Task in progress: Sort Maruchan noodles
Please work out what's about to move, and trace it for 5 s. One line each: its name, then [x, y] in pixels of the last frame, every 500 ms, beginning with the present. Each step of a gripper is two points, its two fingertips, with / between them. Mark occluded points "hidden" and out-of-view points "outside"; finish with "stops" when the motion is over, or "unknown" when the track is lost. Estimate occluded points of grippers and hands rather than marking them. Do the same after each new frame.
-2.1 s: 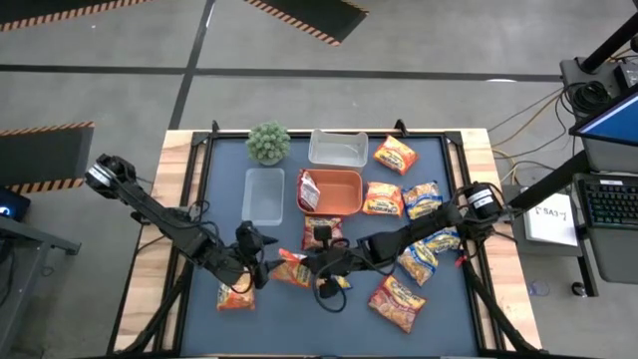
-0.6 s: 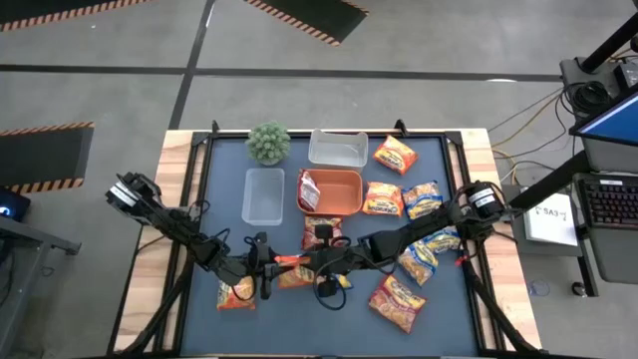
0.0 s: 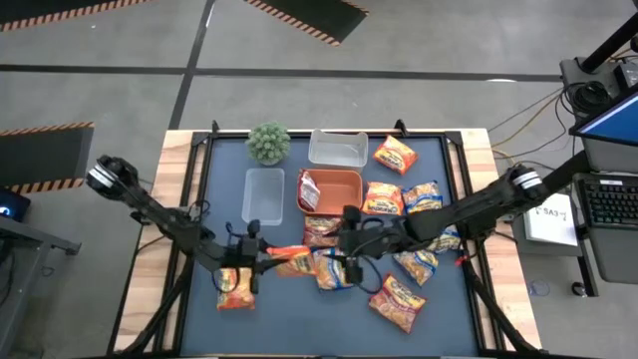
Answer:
orange noodle packet: [292, 260] [267, 203] [268, 183] [269, 172] [269, 176] [268, 176] [267, 176] [266, 177] stops
robot's left gripper: [287, 253]/[288, 259] [264, 199]/[265, 204] [261, 173]/[263, 178] [264, 170]/[266, 175] [263, 174]/[266, 180] [263, 173]/[267, 179] [258, 166]/[264, 174] [259, 163]/[265, 173] [257, 189]/[262, 195] [286, 209]/[287, 215] [299, 212]/[300, 219]
robot's right gripper: [325, 254]/[325, 238] [341, 246]/[340, 230] [340, 246]/[340, 230] [341, 246]/[340, 230] [341, 246]/[340, 230] [340, 246]/[340, 230] [340, 246]/[340, 230] [341, 246]/[341, 230] [342, 247]/[342, 232] [364, 238]/[368, 227] [408, 219]/[418, 212]

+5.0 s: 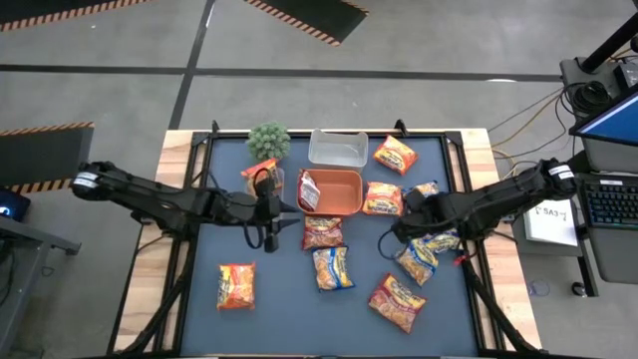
blue noodle packet: [423, 200] [422, 200] [422, 199] [421, 198] [420, 197] [420, 197] [420, 197] [417, 201] [403, 220] [389, 239] [386, 242]
orange noodle packet: [383, 198] [383, 198] [383, 198] [379, 198] [377, 198] [377, 198] [377, 198] [375, 199] [369, 204] [362, 208] [361, 209]
orange plastic bin: [330, 191] [330, 191] [330, 191] [330, 191] [330, 191] [330, 191] [330, 191] [329, 191] [323, 191] [318, 191] [317, 191]
robot's left gripper: [299, 212]/[300, 219] [304, 203]/[305, 210] [305, 202]/[306, 209] [307, 200]/[308, 207] [307, 200]/[308, 207] [307, 200]/[308, 207] [307, 200]/[308, 207] [307, 200]/[308, 207] [307, 200]/[308, 207] [316, 205]/[318, 212] [341, 225]/[342, 232]
robot's right gripper: [408, 219]/[418, 212] [403, 213]/[413, 208] [406, 213]/[416, 208] [400, 205]/[410, 200] [409, 198]/[418, 193] [409, 193]/[418, 188] [398, 193]/[401, 191] [415, 195]/[417, 195] [400, 208]/[400, 208] [386, 238]/[386, 238] [401, 242]/[401, 242]

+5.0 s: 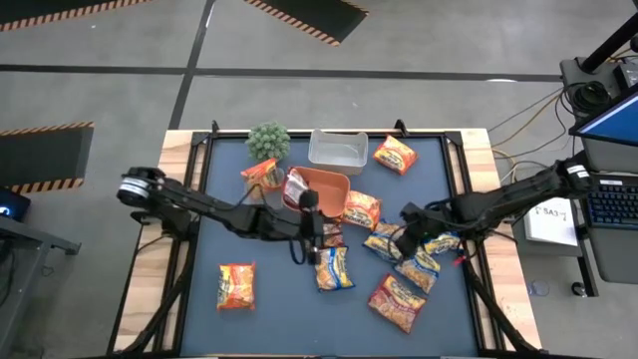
robot's left gripper: [341, 225]/[342, 232] [361, 242]/[361, 249] [366, 246]/[366, 253] [372, 249]/[372, 256] [372, 248]/[372, 255] [372, 246]/[372, 252] [371, 247]/[371, 253] [369, 249]/[369, 255] [368, 250]/[368, 254] [368, 250]/[369, 253] [374, 247]/[374, 250]
robot's right gripper: [401, 242]/[401, 242] [405, 244]/[405, 244] [401, 248]/[401, 248] [401, 242]/[401, 242] [398, 235]/[405, 226] [391, 236]/[400, 226] [388, 238]/[397, 227] [382, 247]/[388, 237] [377, 248]/[380, 242] [378, 247]/[379, 245] [381, 243]/[381, 242]

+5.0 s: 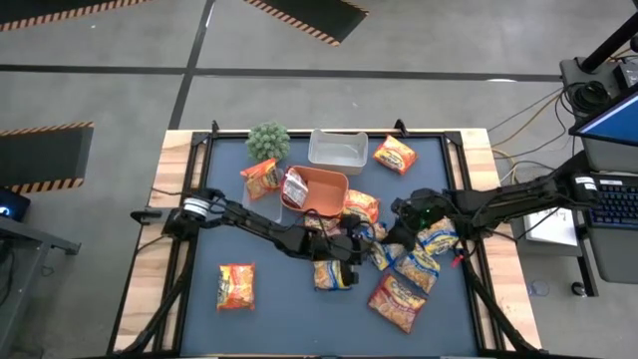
blue noodle packet: [382, 246] [374, 223] [368, 193] [368, 163] [362, 159] [349, 166] [340, 169] [338, 169] [330, 187] [330, 191] [330, 193]
robot's left gripper: [374, 247]/[374, 250] [365, 227]/[365, 230] [343, 216]/[344, 220] [318, 193]/[320, 199] [323, 177]/[325, 194] [335, 176]/[337, 193] [335, 175]/[338, 190] [334, 180]/[334, 185] [321, 195]/[321, 199] [324, 201]/[324, 205] [324, 202]/[324, 206]
robot's right gripper: [381, 243]/[381, 242] [381, 225]/[381, 223] [376, 190]/[376, 189] [374, 163]/[375, 162] [367, 170]/[367, 168] [358, 173]/[358, 171] [346, 178]/[347, 175] [345, 182]/[347, 174] [357, 183]/[361, 170] [346, 193]/[348, 174] [331, 198]/[330, 183]

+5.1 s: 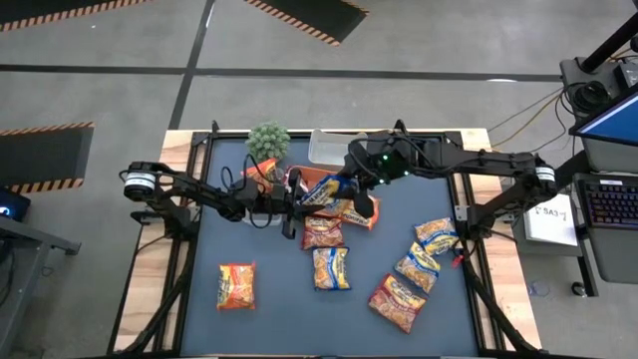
blue noodle packet: [330, 193] [336, 171] [341, 148] [348, 133] [354, 133] [357, 140] [356, 145] stops
robot's left gripper: [324, 202]/[324, 206] [323, 199]/[323, 207] [310, 174]/[314, 192] [286, 150]/[296, 166] stops
robot's right gripper: [331, 196]/[330, 184] [332, 190]/[332, 187] [344, 156]/[345, 154] [352, 123]/[354, 122] [347, 123]/[350, 122] [350, 131]/[353, 130] [352, 134]/[355, 134] [355, 140]/[358, 140] [353, 143]/[361, 142] [356, 142]/[366, 140] [358, 150]/[367, 145]

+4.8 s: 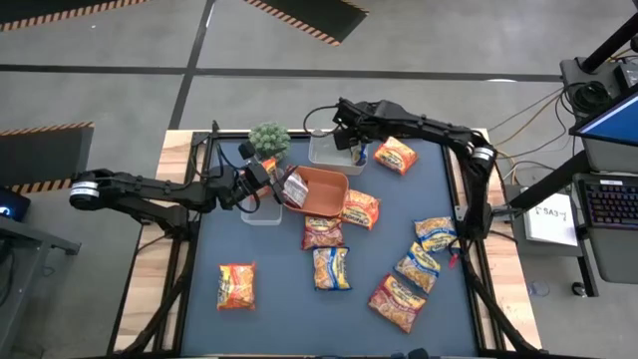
orange noodle packet: [360, 208] [360, 208] [360, 208] [359, 208] [358, 211] [361, 222] [367, 233] stops
robot's left gripper: [287, 149]/[297, 165] [289, 152]/[299, 168] [294, 165]/[303, 182] [300, 183]/[306, 201] [307, 184]/[313, 202] [318, 192]/[324, 211] [337, 207]/[342, 226] [351, 221]/[355, 239] [362, 235]/[364, 246] [360, 245]/[360, 245] [357, 245]/[357, 245]
robot's right gripper: [356, 138]/[367, 135] [358, 179]/[366, 173] [365, 201]/[369, 196] [363, 204]/[364, 203] [357, 209]/[357, 209] [367, 231]/[367, 231] [379, 220]/[379, 220] [386, 226]/[386, 226] [385, 226]/[385, 226] [383, 229]/[387, 225] [375, 232]/[383, 225]

